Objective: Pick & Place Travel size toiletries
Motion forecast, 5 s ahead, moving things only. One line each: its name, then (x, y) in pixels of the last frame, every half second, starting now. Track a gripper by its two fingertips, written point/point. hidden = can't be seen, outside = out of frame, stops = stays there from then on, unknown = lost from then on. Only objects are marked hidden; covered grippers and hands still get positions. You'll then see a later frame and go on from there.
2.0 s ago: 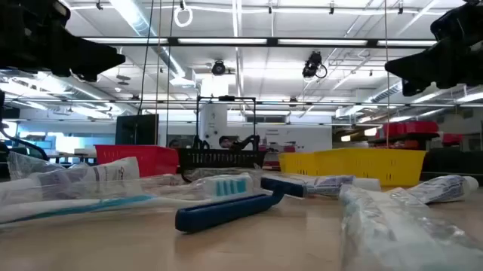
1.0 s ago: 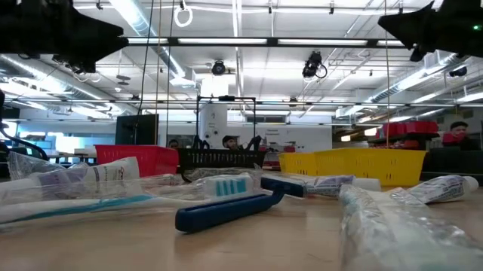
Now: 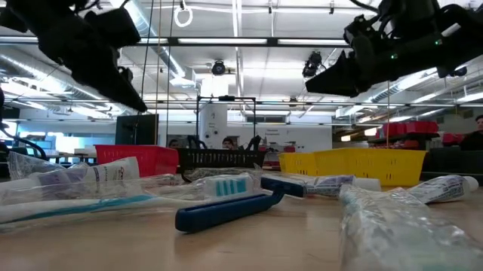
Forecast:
small white toothpaste tube: (153, 183) (153, 183) (153, 183) (155, 183) (154, 136) (143, 120) hidden hidden hidden hidden hidden
robot's left gripper: (145, 111)/(139, 106) (159, 153)/(155, 146) (162, 187)/(158, 189) (157, 195)/(155, 197) (168, 141)/(167, 140) (147, 115)/(147, 116) (156, 145)/(155, 146) (155, 171)/(153, 173) (154, 167)/(150, 170) (154, 137)/(151, 138) (152, 84)/(147, 80)

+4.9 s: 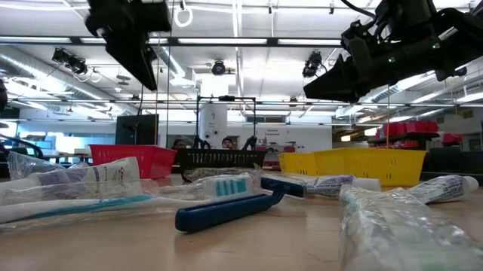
white and purple toothpaste tube: (69, 183) (69, 183) (69, 183) (68, 183) (59, 185) (54, 186) (54, 186) (49, 186) (48, 184) (128, 152) (207, 127)
robot's left gripper: (154, 89)/(150, 85) (127, 98)/(118, 91) (124, 89)/(112, 76) (79, 115)/(57, 101) (120, 104)/(119, 87) (83, 156)/(73, 132) (80, 172)/(72, 156) (64, 203)/(53, 196) (64, 204)/(52, 205) (144, 154)/(141, 155) (221, 120)/(223, 121)
robot's right gripper: (303, 90)/(305, 96) (304, 93)/(306, 98) (304, 94)/(306, 99) (306, 99)/(308, 105) stops

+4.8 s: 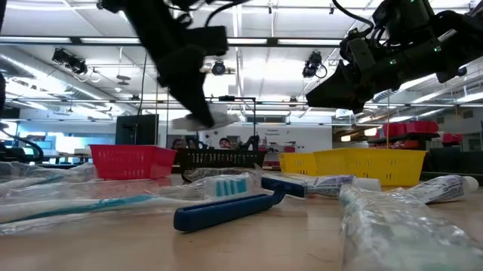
white and purple toothpaste tube: (205, 121) (210, 136) (214, 145) hidden hidden hidden hidden hidden hidden hidden hidden
wrapped red toothbrush: (248, 178) (248, 178) (248, 178) (248, 178) (248, 178) (248, 178) (248, 178) (248, 178) (249, 178) (250, 177) (262, 146)
robot's left gripper: (210, 124)/(211, 124) (219, 131)/(220, 132) (221, 152)/(222, 152) (219, 158)/(219, 158) (219, 155)/(220, 155) (212, 79)/(209, 74) (207, 89)/(204, 83) (213, 83)/(209, 77) stops
robot's right gripper: (305, 98)/(307, 104) (306, 99)/(307, 104) (308, 106)/(310, 110) (308, 105)/(309, 109) (309, 104)/(309, 109) (310, 89)/(309, 97) (298, 76)/(296, 86) (249, 132)/(253, 135) (251, 176)/(255, 176) (256, 187)/(257, 187) (246, 139)/(247, 139)

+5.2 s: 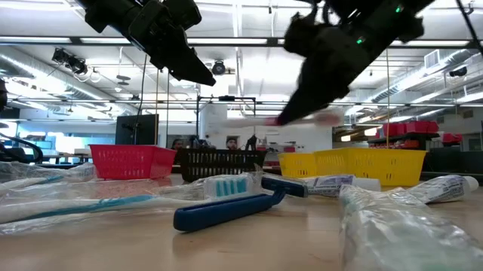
wrapped red toothbrush: (275, 120) (335, 112) (333, 128) (332, 143) (330, 153) stops
robot's left gripper: (214, 82)/(210, 76) (218, 79)/(216, 74) (218, 78)/(216, 74) (218, 79)/(216, 74) (218, 79)/(216, 74) (218, 79)/(216, 74) (216, 72)/(213, 65) (207, 64)/(201, 54) (203, 48)/(194, 35) stops
robot's right gripper: (284, 122)/(283, 123) (334, 116)/(334, 116) (327, 134)/(327, 134) (320, 152)/(320, 151) (318, 153)/(319, 150) (309, 133)/(312, 130) (310, 92)/(306, 97) (323, 43)/(310, 58) (287, 65)/(256, 83) (269, 111)/(235, 118) (269, 196)/(240, 189)

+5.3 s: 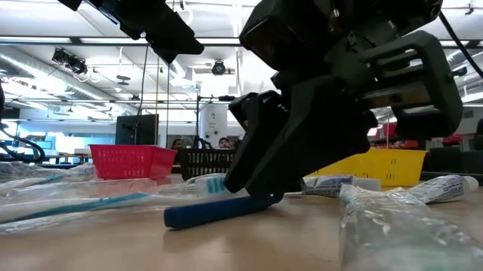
blue disposable razor: (235, 203) (253, 179) (270, 155) (288, 131) hidden hidden hidden hidden hidden hidden hidden
robot's left gripper: (202, 49)/(192, 36) (201, 50)/(192, 37) (197, 56)/(187, 44) (197, 57)/(187, 45) (200, 56)/(191, 45) (202, 55)/(194, 43) (205, 51)/(197, 40) (206, 52)/(199, 41) (206, 52)/(199, 41) (204, 55)/(198, 42) (177, 64)/(165, 50)
robot's right gripper: (252, 192)/(230, 187) (253, 217)/(234, 210) (241, 213)/(235, 211) (282, 132)/(277, 132) (361, 129)/(357, 128) (359, 123)/(356, 122) (357, 156)/(353, 155) (363, 173)/(355, 170) (340, 145)/(330, 143) (305, 102)/(300, 107) (271, 37)/(264, 56)

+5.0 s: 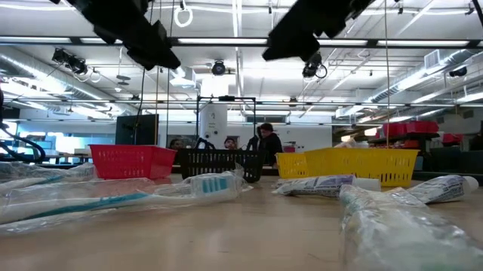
dark razor with silver blades: hidden hidden hidden hidden hidden hidden (2, 181) (3, 182) (3, 182) (9, 182) (18, 182)
robot's left gripper: (177, 64)/(165, 50) (117, 93)/(101, 80) (8, 122)/outside outside outside outside outside (24, 185)/outside (19, 188)/outside (17, 189)/outside (22, 189)/outside
robot's right gripper: (271, 37)/(264, 56) (268, 27)/(262, 44) (267, 29)/(262, 43) (266, 29)/(262, 42) (267, 29)/(263, 42) (267, 30)/(263, 42) (267, 29)/(263, 42) (268, 32)/(264, 43) stops

